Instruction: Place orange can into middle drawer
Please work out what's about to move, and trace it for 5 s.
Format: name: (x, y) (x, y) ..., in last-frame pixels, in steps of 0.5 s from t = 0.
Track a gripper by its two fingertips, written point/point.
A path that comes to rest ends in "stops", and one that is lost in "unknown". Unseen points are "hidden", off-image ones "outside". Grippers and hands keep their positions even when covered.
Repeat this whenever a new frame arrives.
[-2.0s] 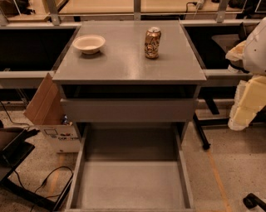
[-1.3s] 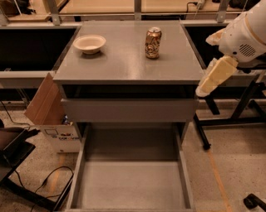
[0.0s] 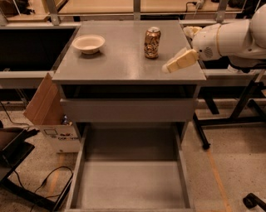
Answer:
orange can: (153, 43) (153, 43) (153, 43) (153, 43) (153, 43) (150, 43) (148, 43) (147, 43) (145, 42) (144, 30) (150, 21)
robot gripper: (165, 69)/(185, 30) (157, 63)/(177, 29) (148, 57)/(170, 27) (146, 50)/(168, 26) (143, 43)/(166, 25) (139, 36)/(157, 24) (137, 32)/(148, 25) (138, 32)/(146, 25) (136, 31)/(144, 25) (134, 18)/(143, 12) (139, 6)/(148, 0)

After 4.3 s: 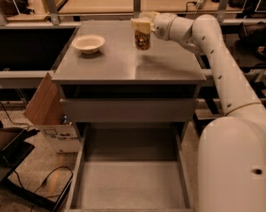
orange can: (143, 34) (148, 24) (158, 41) (169, 74) (178, 113) (174, 120) (169, 127) (159, 142) (155, 153) (153, 161) (151, 164)
robot gripper: (133, 22)/(141, 15) (138, 10)/(146, 4) (147, 28)/(155, 19) (158, 64)/(166, 52) (170, 105)/(177, 94) (165, 112)/(172, 101) (161, 120)/(167, 109) (152, 137)/(157, 127) (149, 149)/(153, 138) (147, 156)/(151, 146) (145, 160)/(149, 149)

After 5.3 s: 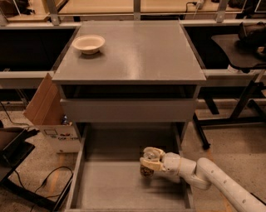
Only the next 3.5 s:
orange can: (148, 164) (148, 164) (148, 167) (143, 170) (138, 170) stops
robot gripper: (142, 160)/(145, 150) (141, 160)/(145, 150) (140, 163)/(145, 148) (140, 170)/(148, 145) (143, 174)/(151, 142) (148, 177)/(154, 143) (160, 189)/(163, 149) (171, 184)/(174, 136)

